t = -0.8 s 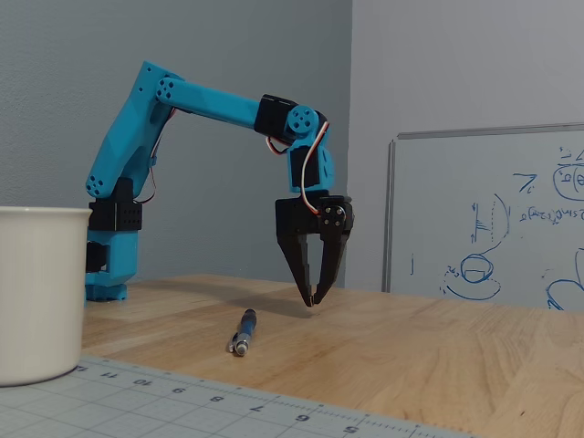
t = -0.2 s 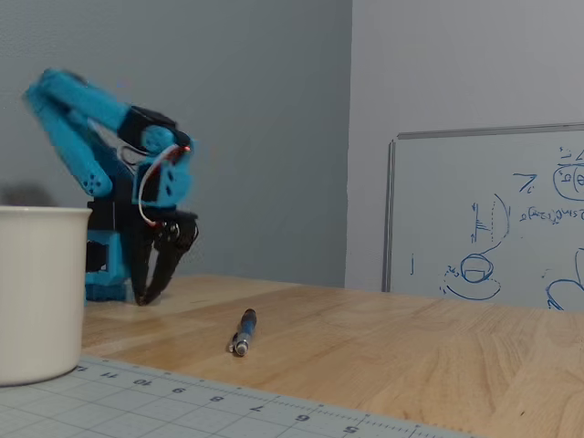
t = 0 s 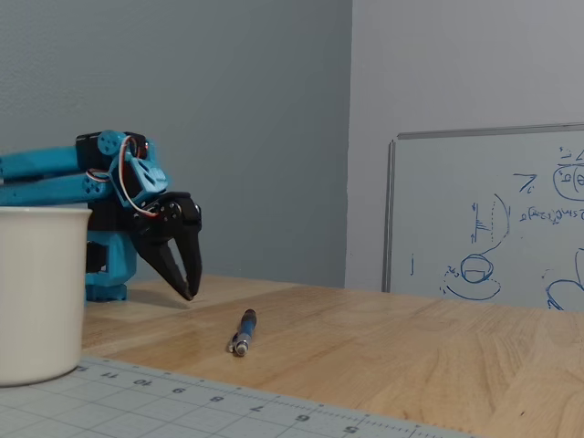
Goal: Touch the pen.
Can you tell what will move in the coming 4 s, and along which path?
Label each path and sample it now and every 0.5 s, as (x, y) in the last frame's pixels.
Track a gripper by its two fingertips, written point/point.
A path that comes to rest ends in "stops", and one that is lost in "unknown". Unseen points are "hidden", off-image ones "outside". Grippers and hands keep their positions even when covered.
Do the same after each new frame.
black robot gripper: (189, 299)/(194, 295) (189, 299)/(194, 295) (239, 258)/(245, 253) (268, 282)/(274, 277) (272, 296)/(278, 292) (259, 305)/(265, 302) (249, 312)/(255, 310) stops

